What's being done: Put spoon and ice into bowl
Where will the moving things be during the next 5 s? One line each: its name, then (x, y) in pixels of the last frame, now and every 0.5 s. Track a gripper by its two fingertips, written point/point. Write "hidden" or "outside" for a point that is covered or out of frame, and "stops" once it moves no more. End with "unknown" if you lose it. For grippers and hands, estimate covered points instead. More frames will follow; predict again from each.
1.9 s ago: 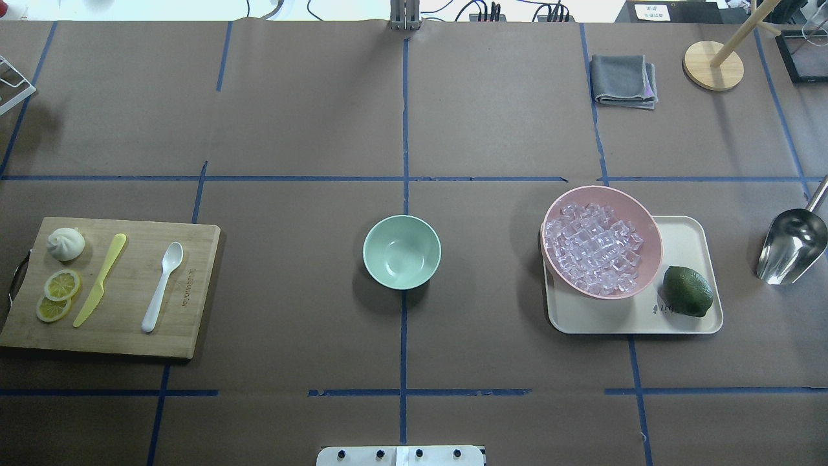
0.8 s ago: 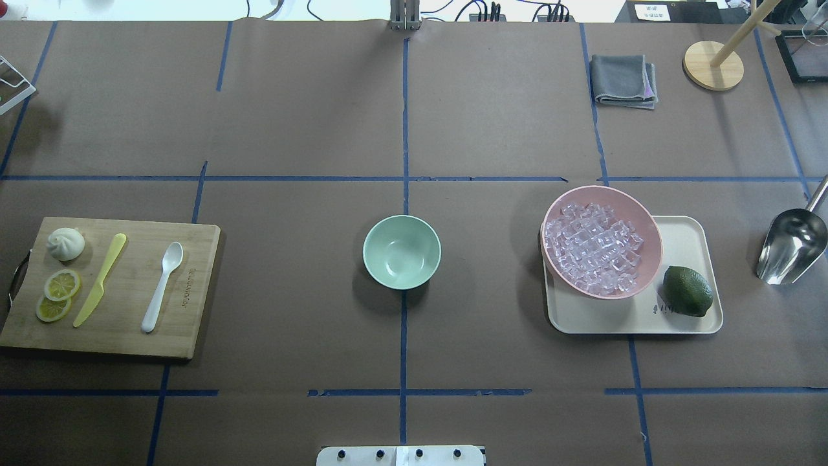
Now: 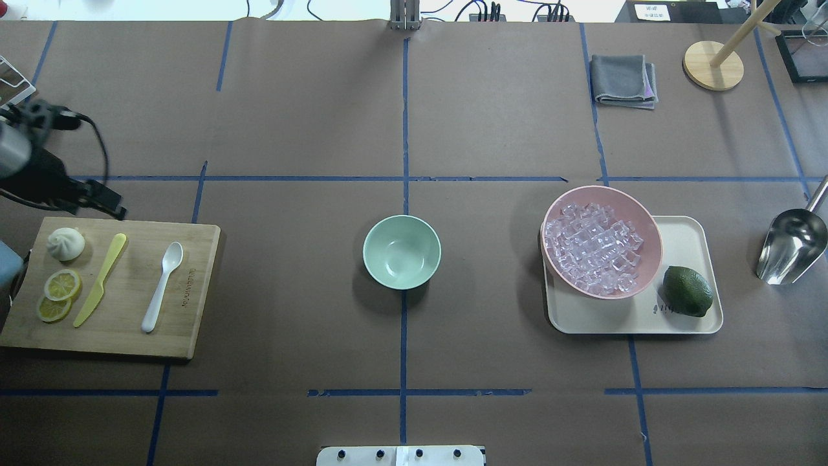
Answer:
white plastic spoon: (163, 285) (163, 285) (163, 285) (163, 285) (163, 284) (192, 279) (291, 266) (369, 266) (412, 269) stops
robot's left gripper: (56, 203)/(100, 208) (127, 242)/(173, 248) (143, 272)/(186, 280) (155, 278)/(184, 285) (164, 281)/(173, 283) (188, 266)/(195, 267) (287, 257)/(295, 258) (388, 261)/(396, 262) (410, 256)/(418, 258) (384, 249)/(420, 254) (306, 200)/(342, 202)
robot's right gripper: outside outside outside outside outside outside outside outside outside outside (747, 187)/(788, 189)

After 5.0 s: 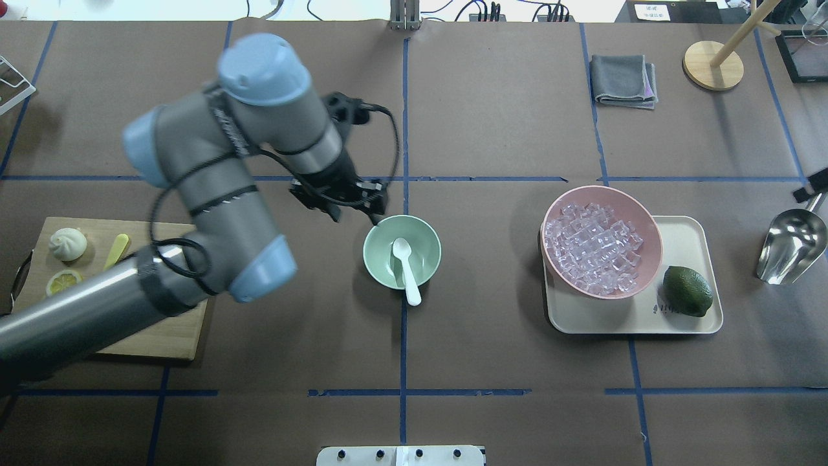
clear ice cube: (590, 242) (590, 242) (590, 242) (590, 242) (590, 242) (590, 242) (586, 237) (560, 224) (466, 224) (406, 239) (397, 245)
robot's left gripper: (303, 199)/(340, 201) (200, 167)/(236, 167) (184, 168)/(221, 169) (182, 167)/(221, 169) (182, 167)/(221, 168) (181, 168)/(220, 169) (180, 168)/(221, 169) (180, 168)/(221, 169) (179, 168)/(221, 169) (175, 170)/(218, 171) (171, 173)/(214, 174)
robot's right gripper: (744, 187)/(786, 188) (600, 194)/(650, 203) (573, 228)/(622, 227) (577, 241)/(624, 234) (582, 249)/(625, 242) (586, 250)/(614, 245) (589, 242)/(602, 239) (525, 223)/(539, 222) (432, 232)/(446, 234) (398, 235)/(411, 238) (393, 220)/(438, 230)

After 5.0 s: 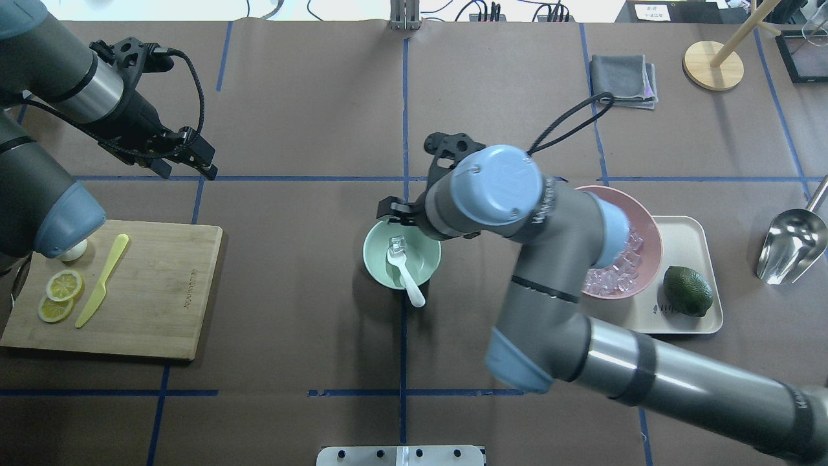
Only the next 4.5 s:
robot's left gripper: (171, 173)/(214, 174) (131, 174)/(172, 178) (17, 155)/(56, 169) outside outside outside outside outside outside outside
robot's right gripper: (394, 219)/(439, 230) (534, 181)/(583, 193) (759, 193)/(807, 193) outside outside outside stops

